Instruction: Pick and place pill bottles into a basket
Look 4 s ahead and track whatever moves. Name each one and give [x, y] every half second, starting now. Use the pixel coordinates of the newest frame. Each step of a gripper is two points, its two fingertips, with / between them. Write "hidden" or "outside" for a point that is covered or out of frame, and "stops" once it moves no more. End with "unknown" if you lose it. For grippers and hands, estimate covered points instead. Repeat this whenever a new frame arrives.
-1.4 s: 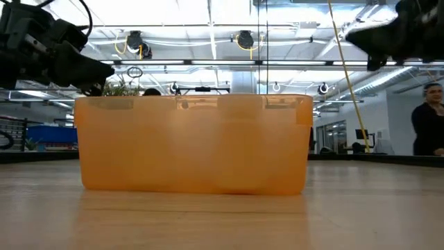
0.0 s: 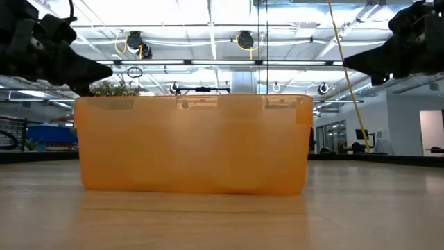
robot's right gripper: [344, 68]/[343, 69] [342, 79]/[341, 80] stops

